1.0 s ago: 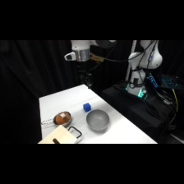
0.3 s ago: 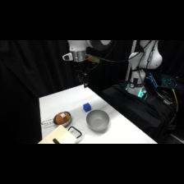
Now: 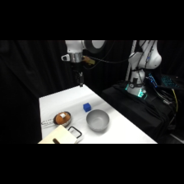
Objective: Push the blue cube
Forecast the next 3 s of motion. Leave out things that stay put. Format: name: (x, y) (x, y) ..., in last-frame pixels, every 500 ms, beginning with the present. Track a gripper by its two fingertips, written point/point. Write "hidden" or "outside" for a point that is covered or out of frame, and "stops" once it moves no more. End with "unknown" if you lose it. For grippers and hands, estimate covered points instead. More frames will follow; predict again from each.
black robot gripper: (81, 87)/(79, 83) (81, 91)/(81, 90) (84, 98)/(84, 97) (87, 104)/(87, 103) (86, 98)/(85, 96) (86, 90)/(83, 88) (85, 85)/(81, 81)

